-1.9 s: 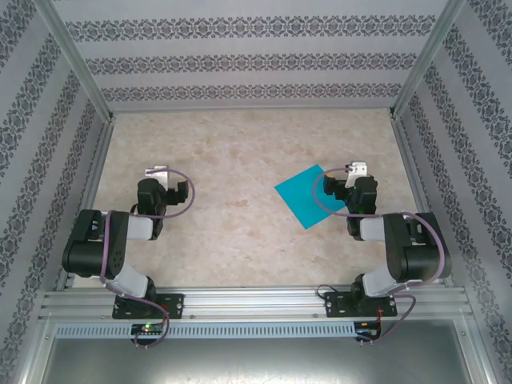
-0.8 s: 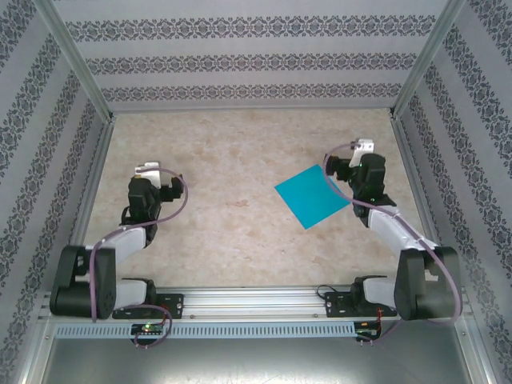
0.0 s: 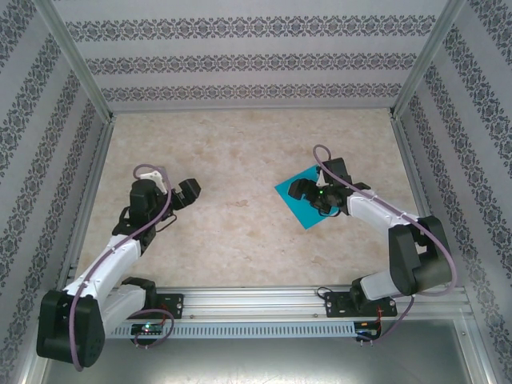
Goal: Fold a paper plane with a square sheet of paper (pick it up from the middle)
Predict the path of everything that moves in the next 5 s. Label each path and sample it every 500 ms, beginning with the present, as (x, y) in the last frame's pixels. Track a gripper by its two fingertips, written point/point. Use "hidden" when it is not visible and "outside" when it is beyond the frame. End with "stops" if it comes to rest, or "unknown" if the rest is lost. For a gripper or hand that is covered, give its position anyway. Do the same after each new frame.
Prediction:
teal square paper sheet: (312, 196) (312, 196) (299, 194) (286, 192) (286, 194) (280, 204) stops
robot's left gripper: (176, 192)/(197, 184) (193, 197)/(214, 193) (191, 196)/(214, 191) (198, 197)/(219, 192) (209, 194)/(230, 190) (204, 189)/(226, 185) (189, 187)/(213, 182) (190, 189)/(214, 183) (189, 189)/(213, 182) (193, 193)/(216, 186) (194, 194)/(218, 187)
robot's right gripper: (292, 193)/(310, 203) (287, 207)/(304, 219) (251, 203)/(268, 214) (298, 169)/(313, 181) (301, 190)/(317, 203) (286, 193)/(306, 202) (266, 197)/(285, 203) (266, 202)/(288, 207) (269, 182)/(297, 182) (270, 192)/(298, 190) (264, 202)/(290, 201)

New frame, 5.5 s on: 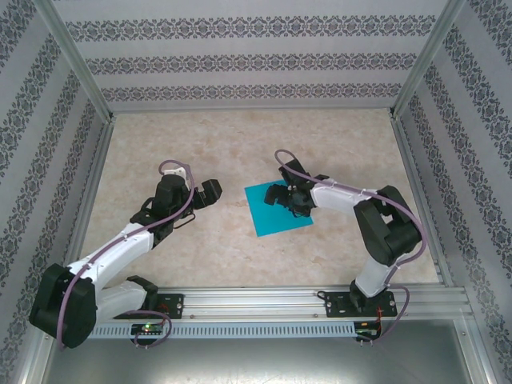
robot's right gripper: (271, 202)/(295, 210) (268, 205)/(293, 217) (260, 195)/(288, 197) (260, 204)/(287, 204) (258, 210)/(284, 208) (260, 200)/(287, 199) (259, 208)/(286, 209) (258, 211)/(284, 212) (258, 211)/(284, 212) (258, 211)/(281, 211) (256, 207)/(283, 207)

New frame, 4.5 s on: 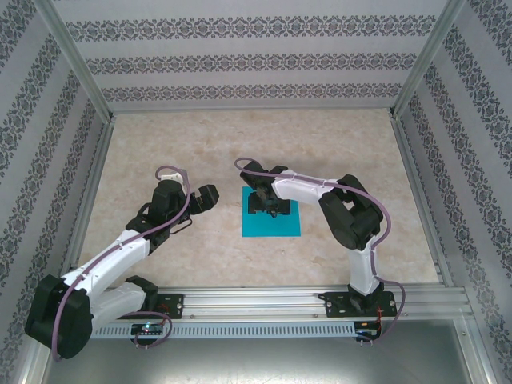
teal square paper sheet: (270, 211) (270, 211) (270, 211) (269, 210) (265, 208) (256, 196) (252, 194) (253, 198) (254, 201) (256, 202) (258, 204)
robot's left gripper: (191, 197)/(214, 191) (191, 197)/(214, 191) (191, 197)/(214, 191) (191, 198)/(215, 192) (191, 199)/(214, 192) (191, 199)/(214, 192) (195, 199)/(218, 192) (200, 199)/(223, 192) (206, 197)/(229, 191) stops
robot's right gripper: (258, 211)/(281, 211) (256, 207)/(283, 207) (258, 211)/(283, 211) (261, 210)/(279, 210) (262, 206)/(270, 206) (252, 189)/(259, 193) (256, 193)/(265, 199) (268, 200)/(283, 207) (255, 197)/(263, 202) (255, 199)/(268, 208) (263, 202)/(279, 208)

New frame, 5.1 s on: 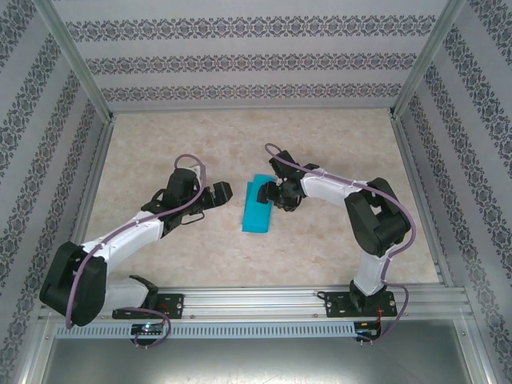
robot's left gripper: (209, 196)/(230, 191) (212, 196)/(231, 191) (213, 195)/(231, 191) (213, 195)/(231, 191) (213, 195)/(231, 191) (224, 197)/(228, 196) (239, 199)/(239, 199) (237, 196)/(237, 196) (240, 201)/(241, 200) (250, 203)/(251, 203) (250, 204)/(250, 204)

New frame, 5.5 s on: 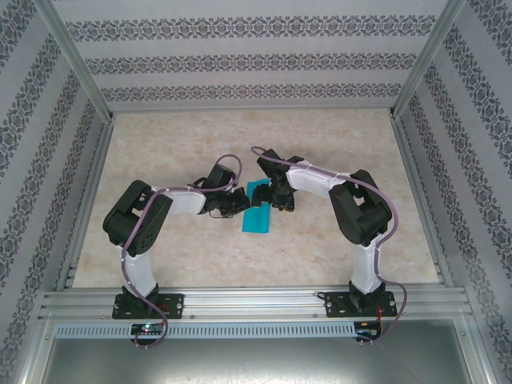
robot's right gripper: (260, 206)/(282, 210) (260, 205)/(282, 209) (263, 192)/(263, 192) (263, 204)/(263, 204) (266, 211)/(266, 211) (268, 212)/(268, 212) (267, 217)/(267, 217) (265, 216)/(266, 216) (267, 223)/(267, 223) (266, 228)/(266, 228) (264, 230)/(264, 230)

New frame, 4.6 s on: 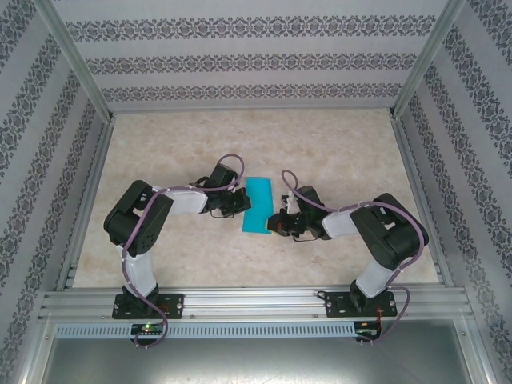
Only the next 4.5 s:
robot's right gripper: (265, 228)/(266, 228) (266, 232)/(266, 232) (268, 205)/(269, 206) (270, 204)/(270, 205) (269, 205)/(270, 206) (265, 192)/(266, 192) (268, 199)/(269, 199) (267, 195)/(267, 195) (267, 185)/(268, 185) (270, 189)/(271, 190)

